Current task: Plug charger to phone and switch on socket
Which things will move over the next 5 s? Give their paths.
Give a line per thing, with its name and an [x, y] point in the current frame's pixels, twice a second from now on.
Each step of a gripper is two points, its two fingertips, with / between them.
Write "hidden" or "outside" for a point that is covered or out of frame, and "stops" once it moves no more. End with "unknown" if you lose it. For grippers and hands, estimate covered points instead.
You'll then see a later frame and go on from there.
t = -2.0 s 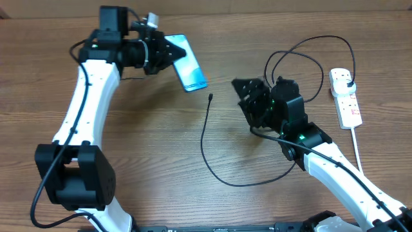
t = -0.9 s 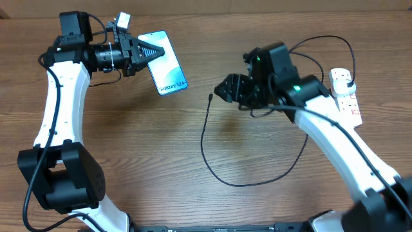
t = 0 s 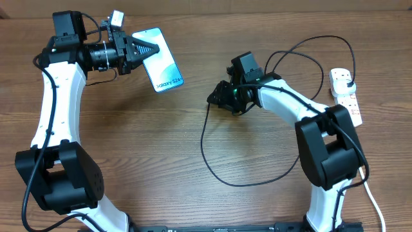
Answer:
Galaxy smartphone with blue screen: [158, 60] [158, 60] [159, 60] [159, 60] [160, 61] [160, 61] [167, 63] [177, 65] [186, 68] stops
black charger cable plug: [210, 97] [210, 97] [210, 98] [210, 98] [209, 98] [208, 97] [211, 102] [214, 107] [218, 112] [203, 113] [195, 112]
robot's left gripper: [157, 49]/[157, 49] [158, 49]/[159, 49] [160, 50]/[160, 49] [160, 50]/[160, 49] [160, 50]/[160, 49] [160, 50]/[160, 50] [169, 51]/[169, 51] [188, 56]/[188, 56] stops
robot's right gripper: [210, 100]/[219, 104] [208, 100]/[217, 104] [208, 102]/[213, 105] [207, 102]/[211, 104] [206, 103]/[208, 104] [208, 106]/[208, 106] [216, 86]/[216, 86] [235, 96]/[235, 96] [223, 125]/[223, 125] [199, 125]/[199, 125] [194, 123]/[194, 123]

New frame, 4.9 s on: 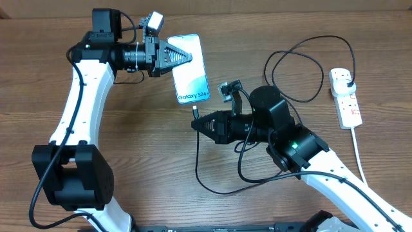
robot's left gripper: [190, 57]/[190, 57] [190, 57]/[190, 57] [190, 56]/[190, 56] [190, 56]/[190, 56] [190, 56]/[190, 56] [192, 57]/[192, 57] [195, 58]/[195, 58] [195, 59]/[195, 59] [195, 61]/[195, 61] stops
robot's right gripper: [194, 124]/[194, 124] [194, 122]/[194, 122] [193, 119]/[193, 119] [193, 119]/[193, 119] [193, 118]/[193, 118] [193, 118]/[193, 118] [195, 117]/[195, 117] [195, 118]/[195, 118] [196, 120]/[196, 120] [196, 120]/[196, 120] [199, 112]/[204, 111]

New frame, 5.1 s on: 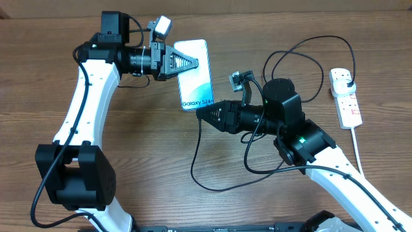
Galaxy smartphone with blue screen: [194, 75] [184, 87] [183, 101] [177, 102] [175, 104] [168, 103] [167, 104] [167, 109] [166, 110] [167, 111] [171, 111]
black charger cable plug: [199, 113] [189, 123] [185, 131] [179, 131] [176, 132] [170, 131] [169, 132] [168, 136] [167, 137] [168, 138] [171, 139]
robot's left gripper: [197, 63]/[197, 63] [186, 79]/[186, 79] [185, 94]/[185, 94] [179, 95]/[179, 95] [177, 96]/[177, 96] [169, 96]/[169, 96] [168, 98]/[169, 98] [168, 103]/[170, 102] [164, 105]/[170, 103] [159, 107]/[169, 104] [156, 107]/[167, 104]
robot's right gripper: [199, 112]/[205, 111] [199, 115]/[211, 115] [205, 122]/[219, 124] [208, 123]/[223, 126] [209, 124]/[224, 127] stops

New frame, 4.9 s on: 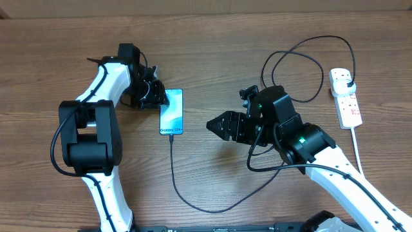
robot's left gripper: [157, 107]/[167, 104] [143, 86]/[155, 84] [118, 54]/[141, 52] [110, 64]/[146, 60] stops
robot's right gripper: [210, 126]/[225, 129] [213, 130]/[228, 132] [281, 113]/[281, 113] [367, 100]/[367, 100] [377, 91]/[377, 91] [370, 96]/[370, 96] [364, 97]/[364, 97] [357, 94]/[357, 94] [354, 95]/[354, 95] [353, 95]/[353, 95] [350, 97]/[350, 97]

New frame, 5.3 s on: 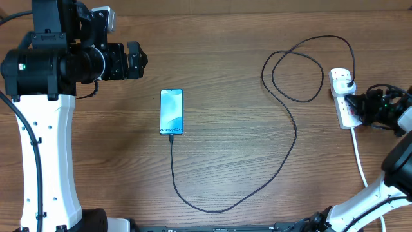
robot's right gripper: [346, 97]/[346, 97] [367, 104]/[367, 104] [398, 71]/[398, 71] [359, 50]/[359, 50] [307, 72]/[307, 72] [284, 82]/[324, 83] [285, 88]/[324, 89] [284, 72]/[323, 72] [278, 87]/[313, 82] [283, 121]/[316, 112] [282, 130]/[314, 121]

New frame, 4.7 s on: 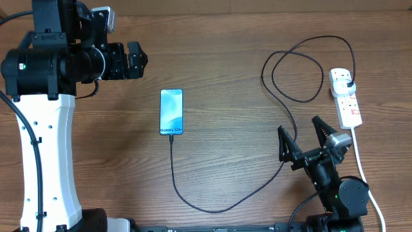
robot's left gripper: [110, 63]/[146, 60] [110, 63]/[146, 60] [110, 63]/[146, 60] [110, 63]/[146, 60] [110, 63]/[146, 60] [111, 78]/[147, 75] [108, 106]/[145, 107] [108, 112]/[146, 117] [110, 125]/[146, 129] [114, 131]/[150, 137] [116, 133]/[151, 139]
robot's right gripper: [282, 127]/[314, 117] [281, 132]/[313, 123] [278, 136]/[308, 128] stops

